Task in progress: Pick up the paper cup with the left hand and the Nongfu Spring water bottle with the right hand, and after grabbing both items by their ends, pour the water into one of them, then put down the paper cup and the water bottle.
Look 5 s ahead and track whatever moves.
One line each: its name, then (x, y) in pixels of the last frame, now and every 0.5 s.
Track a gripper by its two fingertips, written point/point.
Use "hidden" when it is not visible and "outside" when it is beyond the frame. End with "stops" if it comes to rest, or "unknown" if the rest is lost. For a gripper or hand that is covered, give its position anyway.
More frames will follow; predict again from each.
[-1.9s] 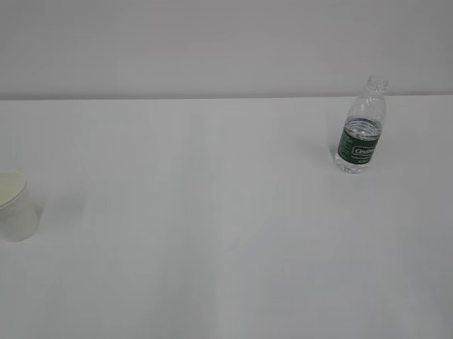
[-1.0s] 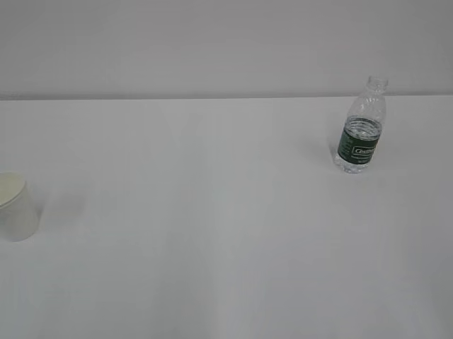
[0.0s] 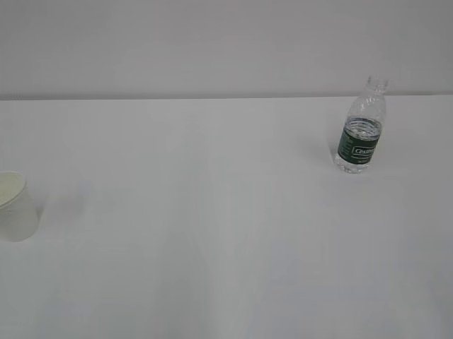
robot's right gripper: outside outside outside outside outside outside outside outside (447, 95)/outside (440, 93)/outside (436, 136)/outside

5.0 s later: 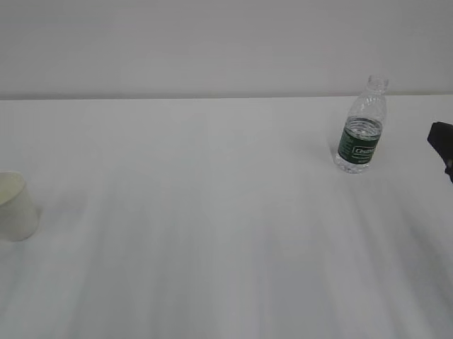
robot's left gripper: outside outside outside outside/(11, 218) outside/(14, 221) outside/(15, 221) outside/(16, 220) outside/(17, 220) outside/(17, 220) outside/(15, 220) outside/(13, 219)
robot's right gripper: (436, 136)/outside (407, 148)/(449, 145) (394, 135)/(434, 132) (385, 153)/(424, 150) (382, 184)/(420, 184) (384, 177)/(422, 177) (365, 177)/(406, 177) (345, 165)/(386, 165) (343, 163)/(382, 164) (338, 149)/(376, 151) (334, 143)/(371, 146)

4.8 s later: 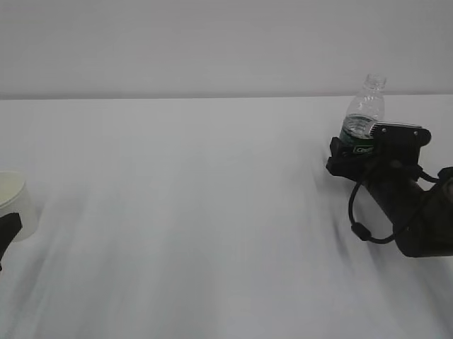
robot's right gripper: (335, 144)/(372, 147) (338, 139)/(375, 143) (336, 138)/(372, 142) (335, 132)/(370, 136) (335, 136)/(369, 139) (338, 136)/(366, 138) (341, 136)/(364, 138) (342, 138)/(362, 138) (339, 138)/(362, 137) (339, 138)/(361, 137) (345, 145)/(368, 142)

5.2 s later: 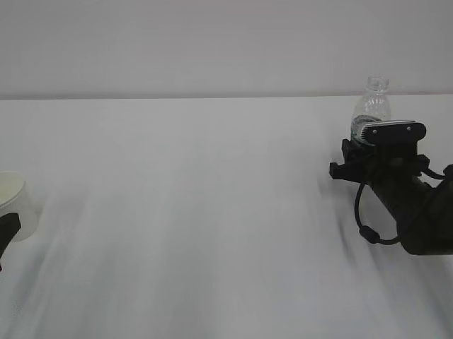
clear water bottle with green label: (369, 131) (380, 125) (388, 124) (393, 131) (399, 138) stops
robot's left gripper: outside/(12, 219) outside/(11, 219) outside/(19, 233) outside/(9, 230) outside outside outside/(13, 232) outside/(20, 217) outside/(18, 216) outside/(26, 215) outside/(34, 214)
robot's right gripper: (347, 146)/(370, 143) (352, 150)/(377, 146) (360, 141)/(386, 135) (369, 165)/(396, 159) stops

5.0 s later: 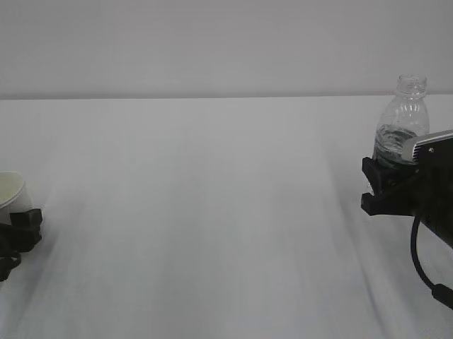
white paper cup: (13, 206) (15, 199) (18, 194) (22, 194) (21, 193) (19, 192) (21, 191) (32, 192) (61, 199) (91, 206) (127, 208)
robot's left gripper: outside/(34, 214) (0, 203)/(38, 199) (6, 190)/(44, 187) (16, 200)/(51, 198) (12, 195)/(47, 192) (11, 195)/(45, 192) (17, 193)/(47, 192) (31, 193)/(59, 193) (71, 198)/(95, 205) (103, 208)/(121, 220) (152, 217)/(166, 235)

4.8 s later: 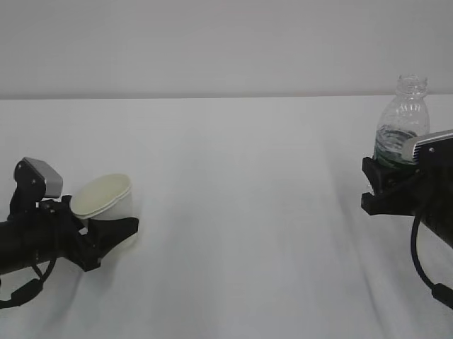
clear water bottle with green label: (399, 141) (398, 141) (397, 141) (395, 142) (403, 141) (418, 143) (434, 146) (442, 138) (444, 124) (429, 122) (419, 125)
white paper cup: (107, 210) (149, 206) (192, 203) (235, 211) (243, 212) (258, 217) (272, 222) (278, 225) (278, 225) (281, 219) (285, 211)
robot's left gripper: (119, 210)/(135, 224) (181, 213)/(195, 233) (208, 200)/(218, 221) (255, 215)/(265, 242) (256, 208)/(266, 233) (278, 218)/(288, 246) (290, 224)/(301, 253) (289, 221)/(301, 250) (289, 221)/(301, 250) (289, 216)/(301, 244) (294, 208)/(306, 234)
robot's right gripper: (367, 165)/(394, 158) (367, 165)/(394, 158) (364, 166)/(391, 158) (362, 166)/(388, 158) (369, 164)/(396, 155) (385, 182)/(414, 172) (394, 181)/(424, 171) (410, 156)/(442, 146) (409, 142)/(441, 133) (394, 149)/(424, 139) (385, 155)/(413, 141)

